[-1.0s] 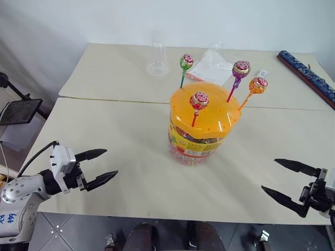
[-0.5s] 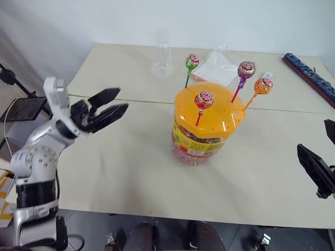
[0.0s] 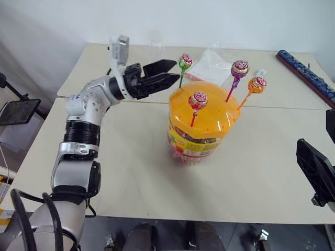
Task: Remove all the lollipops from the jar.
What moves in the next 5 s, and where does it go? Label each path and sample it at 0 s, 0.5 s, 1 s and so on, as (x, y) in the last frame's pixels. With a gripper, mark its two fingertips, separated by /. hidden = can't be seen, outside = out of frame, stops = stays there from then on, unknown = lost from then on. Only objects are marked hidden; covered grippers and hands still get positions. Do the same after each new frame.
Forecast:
green lollipop: (186, 66) (168, 34) (128, 47) (89, 157) (86, 161) (84, 162) hidden hidden hidden hidden (84, 163)
red lollipop: (198, 105) (198, 105) (198, 105) (198, 105) (198, 105) (198, 105) (198, 105) (199, 97) (175, 106) (139, 144) (113, 173)
left gripper: (177, 62)/(181, 76) (166, 32)/(168, 39) (131, 49)/(132, 51) (88, 157)/(91, 160) (92, 150)/(101, 161) (158, 110)/(155, 136) (189, 97)/(187, 125) (203, 105)/(203, 113) (179, 107)/(180, 113) (134, 128)/(139, 138) (94, 138)/(100, 158)
right gripper: (327, 110)/(299, 139) (308, 105)/(282, 140) (269, 116)/(253, 162) (238, 156)/(239, 200) (265, 148)/(255, 184) (316, 149)/(292, 181) (330, 164)/(299, 192) (330, 165)/(298, 195) (304, 155)/(280, 187) (271, 146)/(257, 176) (251, 123)/(240, 150)

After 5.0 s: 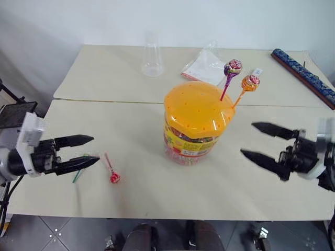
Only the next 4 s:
orange lollipop: (253, 88) (253, 88) (253, 88) (306, 99) (288, 167) stops
purple lollipop: (238, 74) (238, 74) (238, 74) (238, 74) (238, 74) (238, 74) (239, 73) (266, 86) (305, 105)
left gripper: (94, 138)/(100, 158) (129, 98)/(131, 120) (129, 95)/(130, 117) (149, 116)/(147, 145) (150, 120)/(150, 151) (126, 92)/(127, 111) (127, 103)/(127, 122) (131, 111)/(130, 134) (140, 121)/(138, 152)
right gripper: (251, 123)/(240, 150) (253, 84)/(232, 102) (245, 95)/(242, 97) (301, 106)/(299, 107) (293, 165)/(286, 171) (269, 93)/(256, 116) (227, 78)/(217, 92) (247, 95)/(246, 98) (292, 112)/(291, 114)

